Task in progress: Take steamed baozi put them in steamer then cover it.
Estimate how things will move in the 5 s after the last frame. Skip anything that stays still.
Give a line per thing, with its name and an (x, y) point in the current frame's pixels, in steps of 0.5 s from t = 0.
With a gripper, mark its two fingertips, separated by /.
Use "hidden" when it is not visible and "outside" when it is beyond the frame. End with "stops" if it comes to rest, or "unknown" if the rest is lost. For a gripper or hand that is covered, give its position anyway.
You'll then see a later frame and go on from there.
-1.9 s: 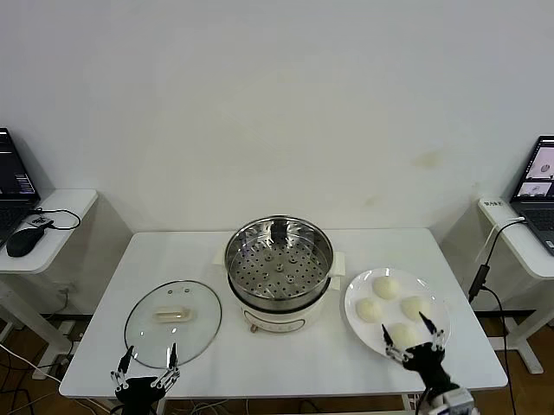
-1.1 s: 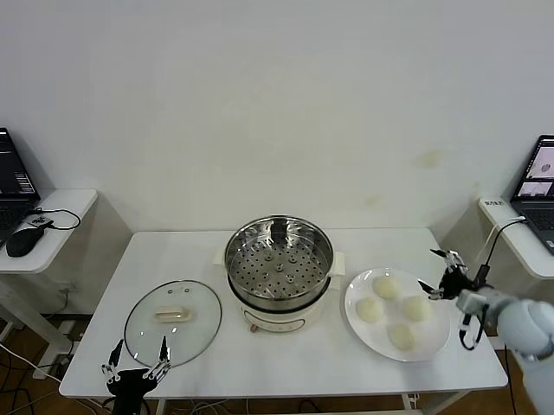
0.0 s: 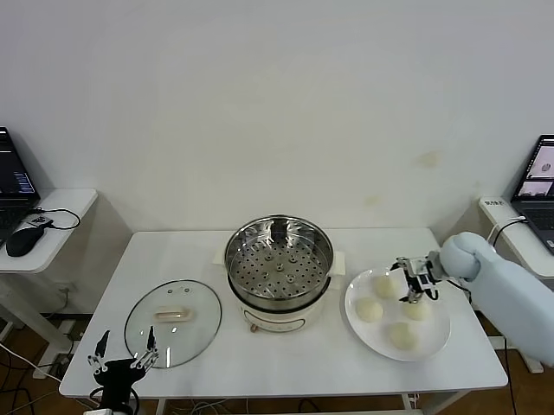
white baozi: (386, 287) (386, 287) (386, 286) (387, 256) (364, 223) (302, 207) (284, 227) (278, 238) stops
robot's left gripper: (107, 331)/(150, 326) (104, 327)/(147, 323) (101, 326)/(144, 321) (102, 324)/(145, 318) (103, 317)/(145, 312) (96, 316)/(139, 311) (96, 317)/(139, 311) (96, 318)/(139, 312) (96, 317)/(139, 311) (100, 312)/(143, 307) (103, 309)/(145, 305)
robot's right gripper: (390, 273)/(397, 301) (385, 276)/(392, 303) (386, 278)/(391, 299) (392, 249)/(397, 271) (351, 195)/(358, 219) (287, 206)/(302, 227) (269, 227)/(289, 242) (270, 235)/(292, 248) (271, 225)/(296, 243) (318, 201)/(334, 230) (380, 243)/(390, 277)

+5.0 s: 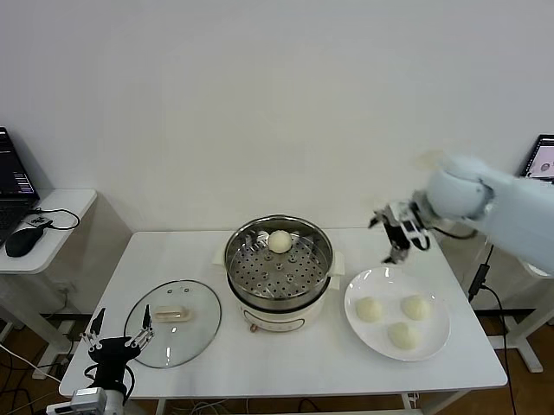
white baozi: (370, 310) (370, 310) (370, 310) (370, 310) (370, 309) (372, 303) (380, 281) (363, 248) (317, 238) (282, 246) (262, 255)
robot's right gripper: (380, 243)/(390, 277) (392, 280)/(399, 313) (386, 297)/(393, 328) (373, 298)/(379, 328) (369, 300)/(374, 326) (371, 298)/(375, 320) (383, 272)/(386, 295) (363, 227)/(366, 253) (305, 227)/(307, 253) (272, 244)/(273, 268) (258, 248)/(258, 271)

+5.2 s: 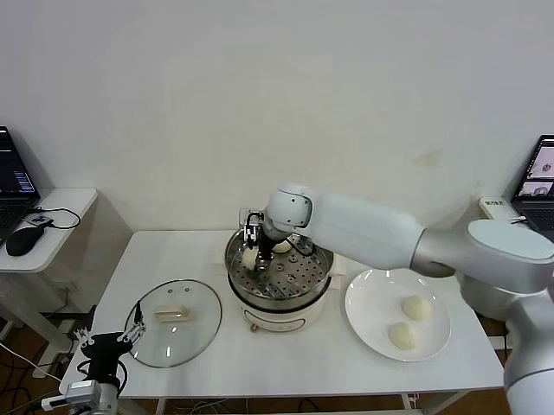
white baozi: (403, 335) (403, 335) (403, 335) (403, 335) (403, 335) (403, 335) (403, 335) (403, 334) (398, 306) (393, 279) (368, 263)
robot's right gripper: (256, 248)/(256, 272) (267, 238)/(269, 268) (334, 229)/(340, 261) (400, 270)/(412, 304) (413, 307)/(426, 341) (407, 321)/(419, 355) (401, 324)/(411, 354) (401, 325)/(409, 351) (404, 324)/(411, 346) (398, 287)/(404, 309) (357, 229)/(362, 252)

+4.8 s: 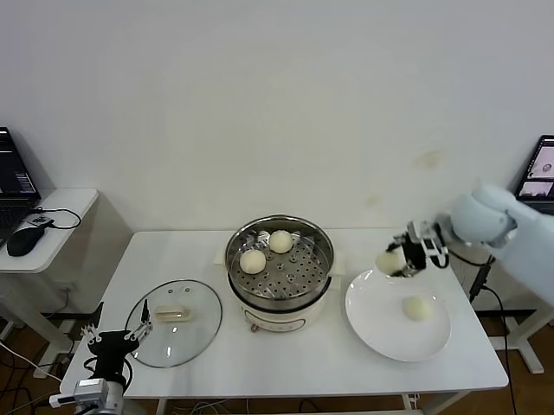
white baozi: (390, 263) (333, 263) (276, 263) (274, 276) (278, 284) stops
white baozi: (416, 308) (416, 308) (416, 308) (416, 308) (416, 308) (416, 308) (416, 308) (416, 308) (416, 308) (416, 307) (405, 294)
robot's left gripper: (101, 302)/(144, 300) (94, 304)/(138, 300) (87, 305)/(131, 300) (87, 306)/(131, 301) (89, 306)/(132, 301) (86, 302)/(130, 297) (96, 298)/(138, 295) (100, 302)/(143, 300) (96, 302)/(139, 300) stops
robot's right gripper: (381, 247)/(386, 270) (312, 229)/(319, 252) (268, 260)/(282, 280) (265, 275)/(283, 291) (266, 275)/(291, 294) (282, 239)/(304, 267) (365, 239)/(376, 271) (413, 278)/(421, 310) (419, 292)/(425, 323) (413, 296)/(418, 324) (414, 299)/(417, 315)

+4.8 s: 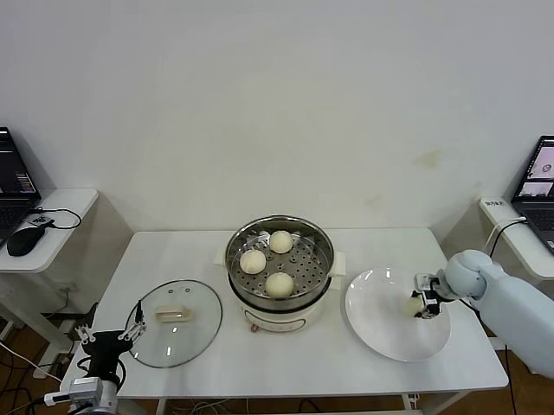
white baozi: (415, 306) (389, 275) (362, 243) (322, 239) (304, 250) (306, 257) stops
robot's left gripper: (95, 303)/(138, 300) (95, 301)/(138, 299) (99, 297)/(142, 295) (92, 297)/(135, 294) (92, 298)/(135, 295) (91, 298)/(134, 295) (91, 296)/(135, 293) (97, 298)/(139, 296) (101, 297)/(142, 305) (131, 301)/(151, 321) (155, 308)/(162, 329)
robot's right gripper: (414, 300)/(417, 318) (416, 283)/(418, 300) (373, 234)/(375, 253) (311, 232)/(312, 251) (301, 247)/(303, 265) (306, 243)/(307, 269) (308, 223)/(304, 255) (317, 214)/(297, 242) (391, 235)/(359, 248) (459, 282)/(422, 284) (485, 306)/(445, 303)

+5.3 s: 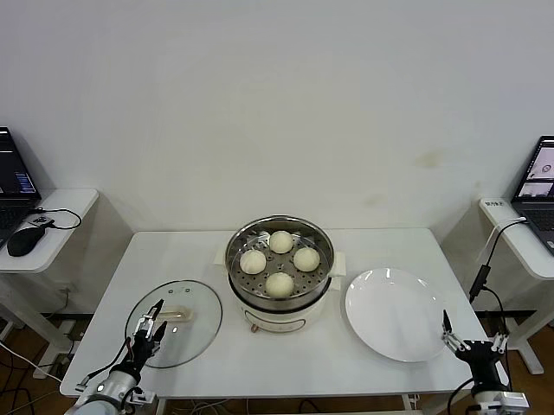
glass lid with cream handle: (173, 323) (173, 323) (169, 322) (163, 320) (148, 313) (127, 289) (173, 266) (224, 252) (264, 251) (281, 257) (280, 258)
robot's left gripper: (160, 301)/(165, 323) (164, 289)/(168, 310) (166, 283)/(170, 302) (168, 291)/(170, 297) (150, 285)/(151, 286) (110, 255)/(111, 258) (158, 232)/(159, 235) (215, 216)/(216, 218) (261, 214)/(261, 216) (281, 222)/(281, 224) (279, 222)/(279, 225)
robot's right gripper: (489, 313)/(449, 310) (491, 322)/(450, 318) (485, 325)/(445, 323) (480, 327)/(441, 324) (469, 324)/(431, 322) (452, 324)/(415, 325) (438, 325)/(401, 329) (422, 330)/(387, 335) (416, 333)/(381, 340) stops

